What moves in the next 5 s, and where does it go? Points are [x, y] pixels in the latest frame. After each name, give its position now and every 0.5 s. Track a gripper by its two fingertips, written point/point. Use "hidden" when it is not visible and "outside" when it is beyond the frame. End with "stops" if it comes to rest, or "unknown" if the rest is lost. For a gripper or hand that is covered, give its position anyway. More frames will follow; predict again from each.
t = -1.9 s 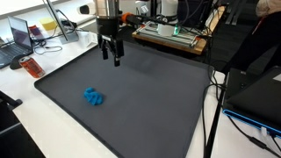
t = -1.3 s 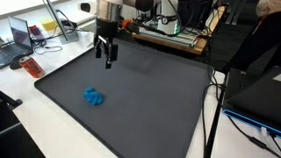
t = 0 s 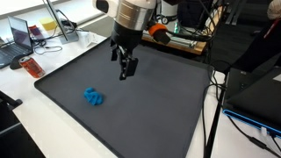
gripper: [114, 61]/[122, 78] [114, 65]/[117, 86] [120, 70]/[116, 93] [121, 73]/[110, 96] [115, 73]/[102, 94] [115, 72]/[101, 94] [108, 72]/[101, 95] [94, 73]/[97, 95] [88, 69]/[97, 86] [88, 67]/[100, 79] [91, 65]/[102, 73]

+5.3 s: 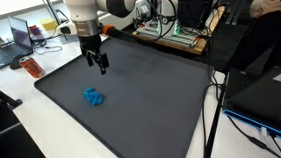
blue cloth: [94, 97] [94, 97] [94, 97] [94, 97] [94, 97] [95, 96] [97, 94] [99, 91] [103, 82] [98, 74] [100, 60]
gripper: [92, 66]/[103, 74] [88, 74]/[102, 79] [84, 83]/[98, 89] [81, 90]/[95, 96] [81, 95]/[95, 101] [86, 96]/[100, 101] [90, 96]/[99, 99] [98, 92]/[100, 93] [103, 83]/[104, 83] [96, 75]/[97, 75] [95, 61]/[96, 61]

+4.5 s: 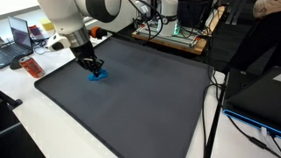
blue cloth: [98, 75] [99, 61] [102, 42] [99, 14] hidden hidden hidden hidden [162, 68] [165, 71] [171, 77]
gripper: [96, 75]/[97, 76] [95, 62]/[96, 62] [102, 39]/[103, 39] [97, 6]/[98, 6] outside outside outside outside outside outside outside

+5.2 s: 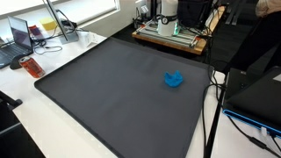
gripper: outside outside outside [126, 21]/[152, 17] [135, 45]/[158, 42] [144, 58]/[164, 55] [146, 60]/[167, 54] [150, 60]/[170, 59] [158, 61]/[178, 63] [166, 63]/[186, 69] [175, 62]/[194, 72]

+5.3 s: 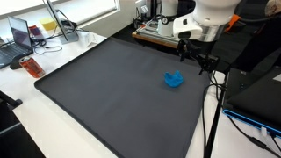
gripper: [183, 61]/[199, 73] [191, 60]/[203, 75] [193, 62]/[199, 79] [192, 62]/[199, 79] [195, 63]/[200, 79] [195, 64]/[200, 80] [189, 65]/[196, 79] [187, 60]/[196, 75] [184, 58]/[196, 72] [179, 60]/[193, 71] [176, 60]/[192, 69]

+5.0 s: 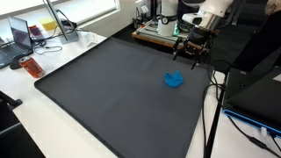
gripper: [176, 60]/[192, 69] [173, 58]/[191, 65] [169, 59]/[188, 62] [164, 61]/[182, 61] [167, 66]/[184, 64] [167, 66]/[184, 64] [174, 64]/[192, 62] [174, 64]/[192, 61] [171, 63]/[189, 61] [168, 62]/[187, 61] [165, 57]/[185, 56]

